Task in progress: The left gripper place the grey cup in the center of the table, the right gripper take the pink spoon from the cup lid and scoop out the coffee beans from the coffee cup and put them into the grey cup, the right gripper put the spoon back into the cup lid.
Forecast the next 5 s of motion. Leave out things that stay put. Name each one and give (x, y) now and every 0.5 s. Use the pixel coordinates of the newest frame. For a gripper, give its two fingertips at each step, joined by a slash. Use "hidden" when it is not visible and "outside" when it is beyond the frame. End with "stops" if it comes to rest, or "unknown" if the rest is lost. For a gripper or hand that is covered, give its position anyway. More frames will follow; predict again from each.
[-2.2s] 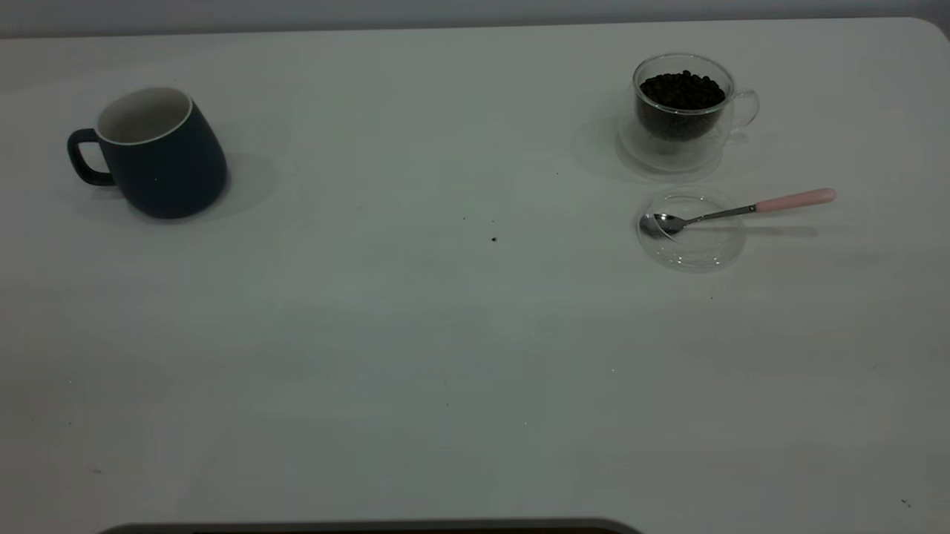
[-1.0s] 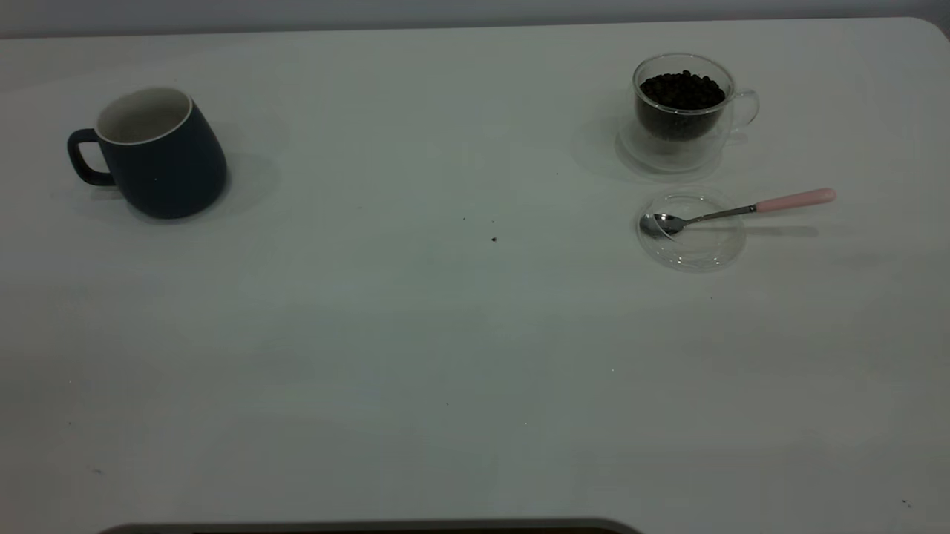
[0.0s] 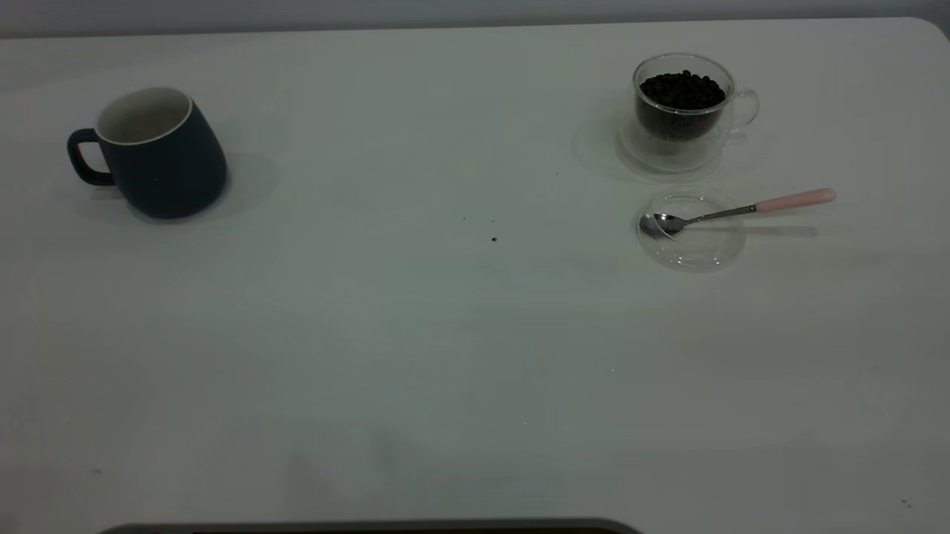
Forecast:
dark grey mug: (154, 153) (154, 153) (154, 153) (154, 153) (163, 151) (179, 147) (270, 133) (354, 145) (402, 153) stops
robot's left gripper: outside outside outside/(2, 32) (34, 95)/(66, 131) (86, 114)/(98, 159) (129, 100)/(138, 145) (245, 113)/(247, 159) (353, 124)/(353, 172) (373, 131)/(373, 179) (312, 39)/(317, 80) outside

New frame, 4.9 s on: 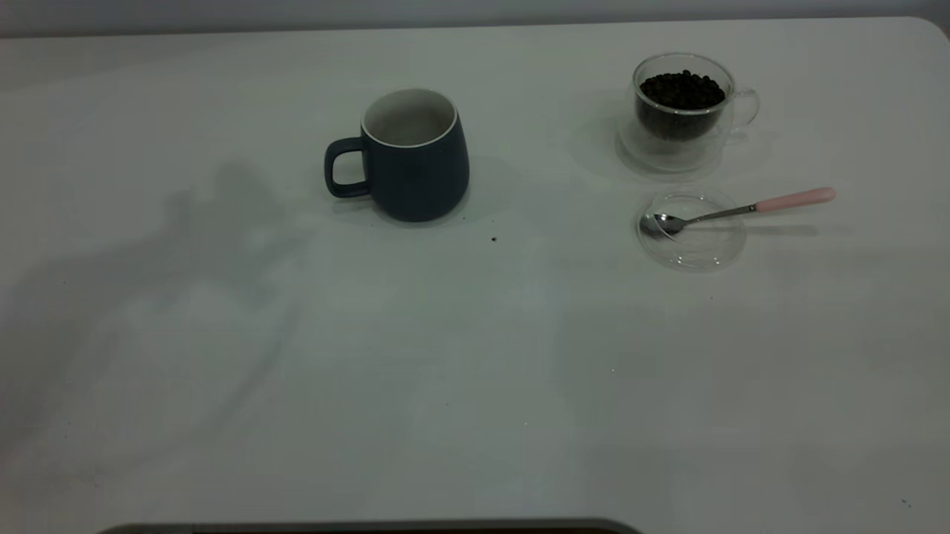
robot's right gripper: outside outside outside outside outside outside outside outside (934, 0)/outside (877, 122)/(931, 148) (849, 172)/(884, 203)

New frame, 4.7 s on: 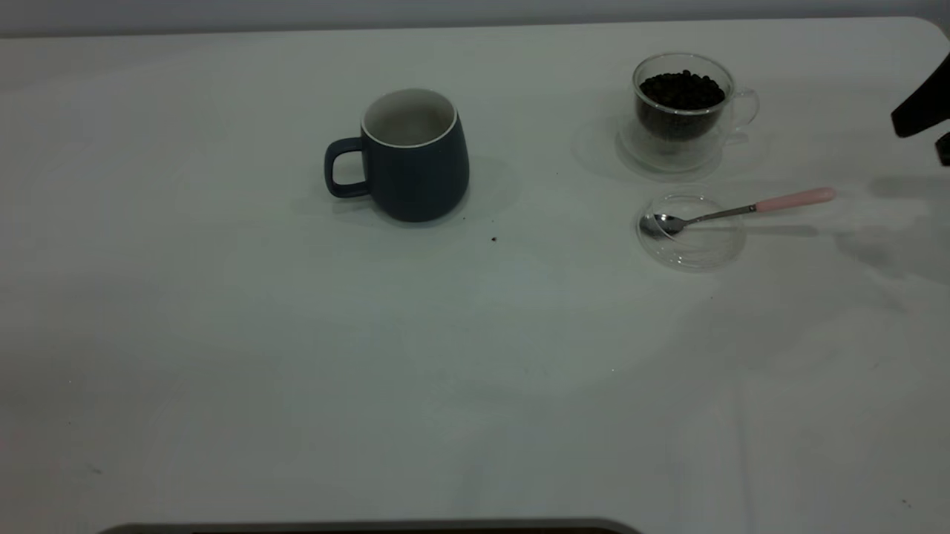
pink-handled spoon: (738, 212) (738, 212) (738, 211) (734, 210) (739, 183) (767, 76) (778, 23) (757, 67) (752, 78) (768, 70) (788, 55)
robot's right gripper: (893, 146)/(940, 175) (832, 190)/(861, 223) (786, 203)/(807, 238) (767, 214)/(783, 240) (770, 227)/(773, 233) (831, 120)/(835, 126) (830, 28)/(834, 34) (792, 77)/(796, 82) (784, 88)/(787, 94) (810, 82)/(813, 89) (833, 68)/(835, 76)

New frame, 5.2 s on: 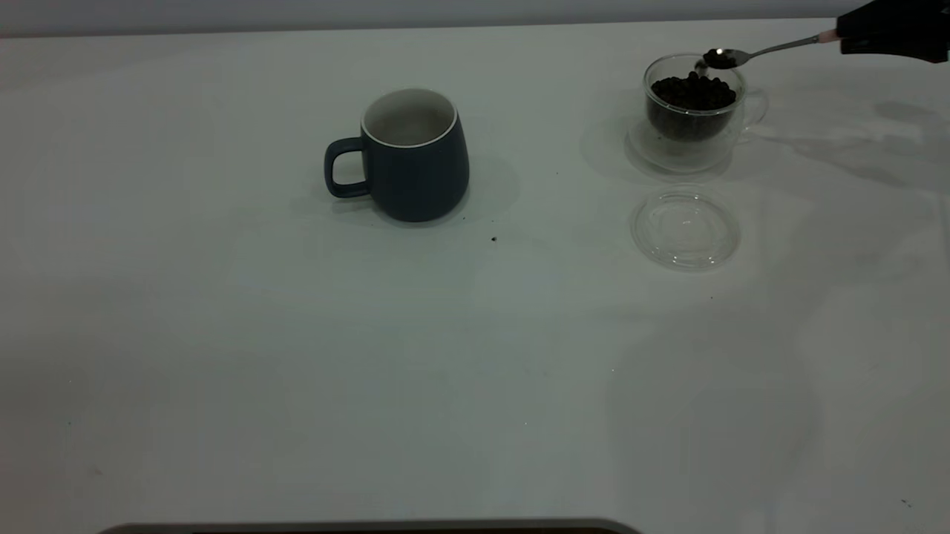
pink-handled spoon: (799, 43) (797, 48) (780, 36) (735, 12) (642, 3) (524, 22) (481, 44) (506, 27) (586, 15) (740, 124) (743, 185)
robot's right gripper: (849, 57)/(851, 65) (853, 63)/(856, 71) (816, 58)/(819, 66) (797, 15)/(800, 24) (692, 3)/(695, 12) (561, 11)/(564, 20) (506, 36)/(511, 43) (526, 29)/(532, 31) outside (798, 133)/(804, 137) (774, 195)/(780, 200)

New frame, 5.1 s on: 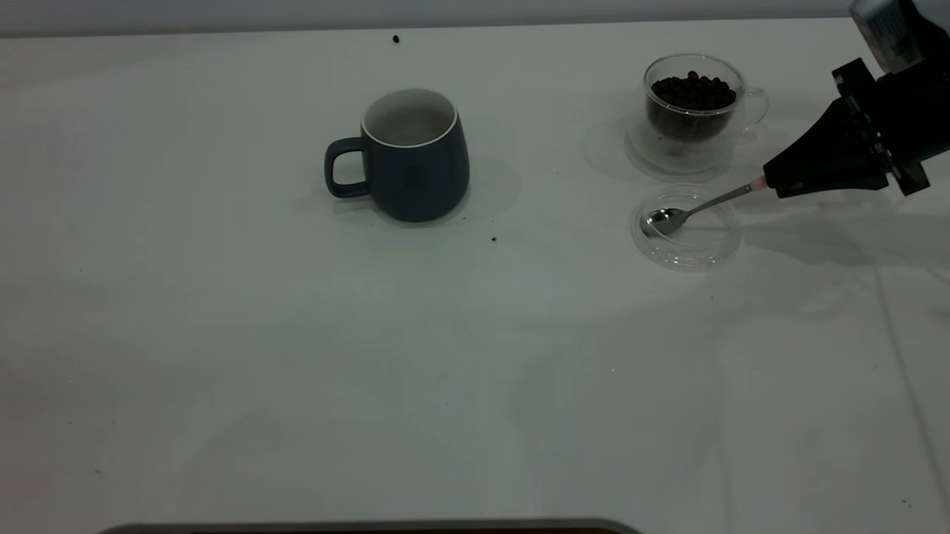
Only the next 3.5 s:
pink-handled spoon: (733, 194) (732, 208) (731, 217) stops
robot's right gripper: (769, 200)/(774, 205) (768, 213)/(784, 226) (771, 198)/(809, 220) (737, 77)/(780, 81) (858, 132)/(949, 118) outside outside outside

